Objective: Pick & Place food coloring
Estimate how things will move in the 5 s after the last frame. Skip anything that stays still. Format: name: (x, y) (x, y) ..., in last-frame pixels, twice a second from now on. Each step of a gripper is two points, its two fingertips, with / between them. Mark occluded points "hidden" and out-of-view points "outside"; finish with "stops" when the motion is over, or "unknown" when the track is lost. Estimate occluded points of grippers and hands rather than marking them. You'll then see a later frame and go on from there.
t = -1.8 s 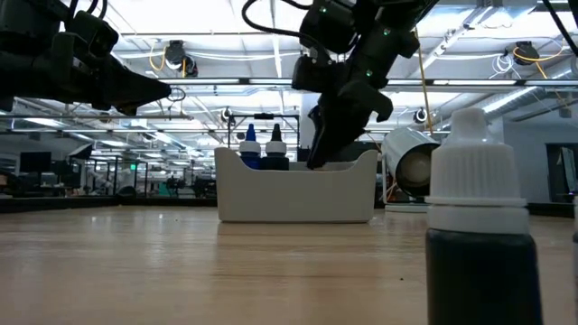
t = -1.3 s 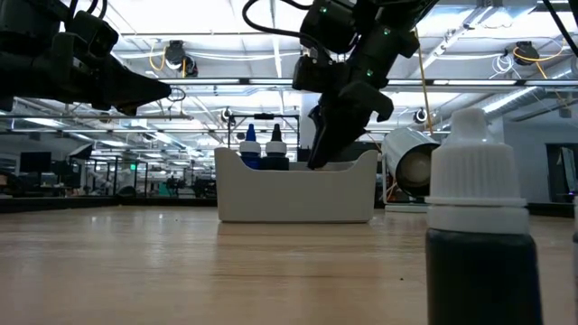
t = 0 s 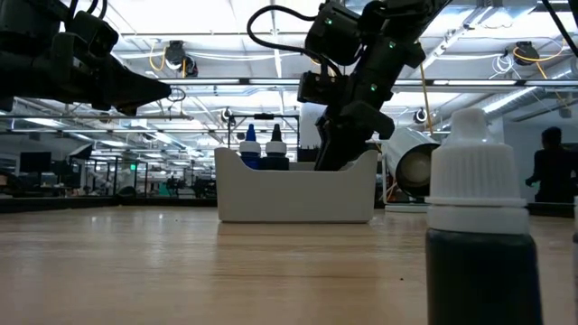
robot's left gripper: (174, 88)/(172, 86) (174, 88)/(172, 86) (174, 87)/(172, 85) (174, 86)/(172, 84) (174, 86)/(172, 84) (174, 87)/(172, 84) (174, 87)/(172, 84) (174, 86)/(172, 84) (188, 43)/(188, 43) outside outside
robot's right gripper: (317, 182)/(316, 181) (319, 188)/(318, 187) (317, 191)/(316, 190) (314, 184)/(313, 183) (353, 24)/(349, 30) outside (474, 23)/(474, 23) (476, 44)/(476, 44) (478, 51)/(478, 51) (477, 41)/(477, 41) (486, 34)/(486, 34)

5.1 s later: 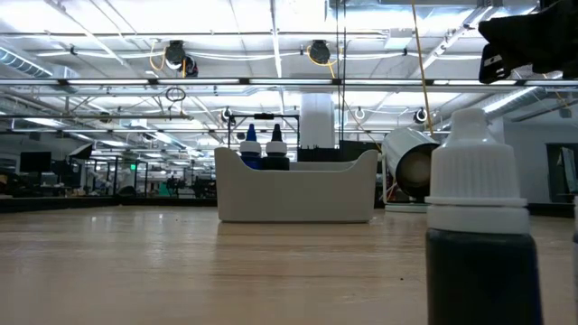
small blue food coloring bottle with white cap: (479, 226) (479, 226) (479, 226) (479, 226) (479, 226) (479, 226) (421, 213) hidden hidden (216, 66) (226, 74)
robot's left gripper: outside outside (515, 17)/outside (471, 136)/outside (477, 182)/outside (497, 212)/outside (531, 203)/outside outside outside (221, 58)/(221, 55) (231, 71)/(232, 69)
robot's right gripper: (489, 31)/(489, 31) (490, 34)/(490, 34) (490, 36)/(490, 36) (490, 36)/(490, 36) (490, 38)/(490, 38) (489, 39)/(489, 39) (489, 39)/(489, 39) (490, 42)/(490, 42) (490, 43)/(490, 43) (482, 53)/(482, 53) (470, 65)/(470, 65)

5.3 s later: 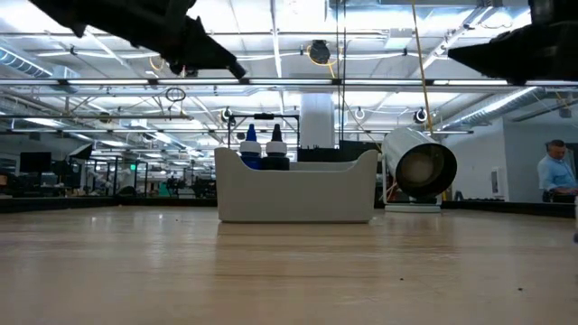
small blue food coloring bottle with white cap: (233, 67) (299, 79) (350, 115) (338, 142) (335, 157) (334, 166) hidden hidden hidden hidden hidden
robot's left gripper: (237, 64)/(239, 62) (303, 77)/(305, 75) (357, 113)/(358, 112) (343, 143)/(344, 142) (339, 163)/(340, 163) (342, 181)/(343, 182) (340, 186)/(341, 187) (340, 189)/(341, 190) (340, 199)/(342, 201) (340, 200)/(341, 202) (327, 140)/(326, 139)
robot's right gripper: (456, 60)/(456, 60) (456, 48)/(456, 48) stops

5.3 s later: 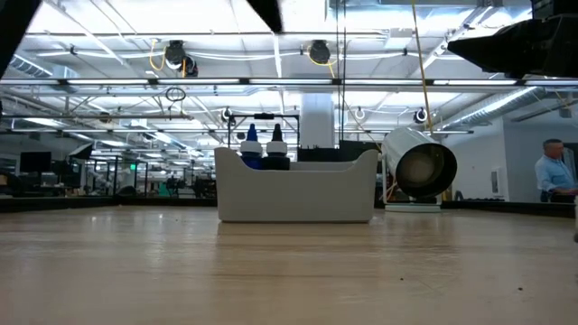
robot's left gripper: (285, 46)/(284, 44) (201, 5)/(201, 5) (168, 68)/(168, 68) (151, 78)/(151, 78) (158, 88)/(157, 87) (161, 102)/(160, 101) (161, 97)/(161, 96) stops
robot's right gripper: (456, 50)/(456, 50) (456, 51)/(456, 51) (456, 50)/(456, 50) (456, 51)/(456, 51) (452, 59)/(452, 59) (397, 42)/(397, 42) outside outside outside outside/(530, 172) outside/(491, 157)

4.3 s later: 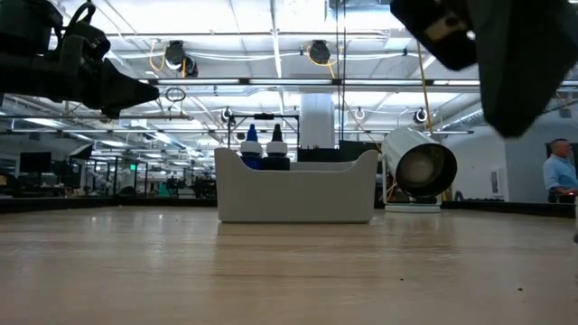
small dark food coloring bottle with white cap: (576, 244) (576, 244) (575, 243) (574, 243) (573, 242) (527, 186) (480, 131) (435, 100) (393, 107) (367, 105) (351, 114)
robot's left gripper: (162, 95)/(161, 93) (162, 95)/(161, 93) (162, 95)/(161, 93) (162, 95)/(161, 93) (162, 95)/(161, 93) (162, 95)/(161, 93) (162, 95)/(161, 93) (162, 95)/(161, 93) (162, 93)/(161, 91) (163, 85)/(162, 84) (163, 74)/(162, 75)
robot's right gripper: outside/(522, 87) outside/(529, 182) outside/(509, 203) outside/(552, 199) outside/(524, 164) outside outside (366, 1)/(360, 8) (365, 82)/(364, 83) (373, 105)/(372, 105) (356, 99)/(355, 99)

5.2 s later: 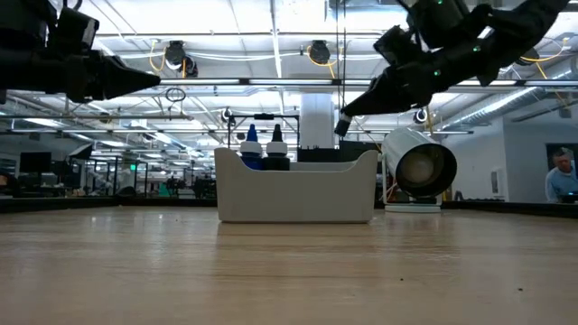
small dark food coloring bottle with white cap: (344, 122) (323, 128) (304, 139) (301, 160) hidden hidden hidden hidden hidden hidden hidden
robot's left gripper: (163, 79)/(162, 80) (163, 79)/(162, 79) (163, 77)/(162, 77) (163, 76)/(162, 76) (163, 76)/(162, 76) (163, 76)/(162, 76) (163, 76)/(162, 76) (163, 76)/(162, 76) (163, 80)/(162, 79) (165, 114)/(165, 114) (177, 129)/(176, 128)
robot's right gripper: (345, 109)/(344, 110) (311, 121)/(310, 122) (301, 124)/(300, 125) (296, 149)/(297, 149) (293, 153)/(294, 153) (295, 160)/(296, 160) (293, 179)/(294, 178) (295, 182)/(297, 181) (296, 162)/(298, 162) (325, 112)/(325, 112) (347, 150)/(347, 150)

